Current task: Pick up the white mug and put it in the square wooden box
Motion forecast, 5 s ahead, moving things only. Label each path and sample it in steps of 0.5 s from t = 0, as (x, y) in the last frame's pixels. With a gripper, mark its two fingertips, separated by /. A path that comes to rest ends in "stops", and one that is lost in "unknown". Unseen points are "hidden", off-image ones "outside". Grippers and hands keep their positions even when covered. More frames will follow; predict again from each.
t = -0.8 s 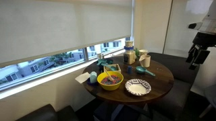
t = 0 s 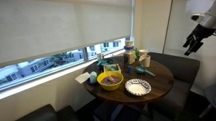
white mug: (145, 61) (145, 61) (145, 61) (145, 61) (145, 61) (145, 61) (145, 61) (144, 60) (136, 53) (134, 49) (118, 54)
black robot gripper: (184, 47)/(186, 55) (179, 47)/(181, 52) (174, 46)/(175, 50) (168, 47)/(169, 48) (152, 54)/(153, 56) (144, 58)/(144, 60) (146, 58)/(146, 60) (145, 56)/(145, 57) (139, 47)/(138, 48) (137, 44)/(137, 45) (121, 48)/(122, 49)

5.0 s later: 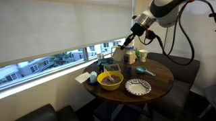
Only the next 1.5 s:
white mug: (118, 54) (114, 59) (109, 64) (110, 67)
black robot gripper: (121, 48)/(122, 49) (116, 54)/(117, 55) (110, 59)/(111, 61) (111, 59)/(111, 61)

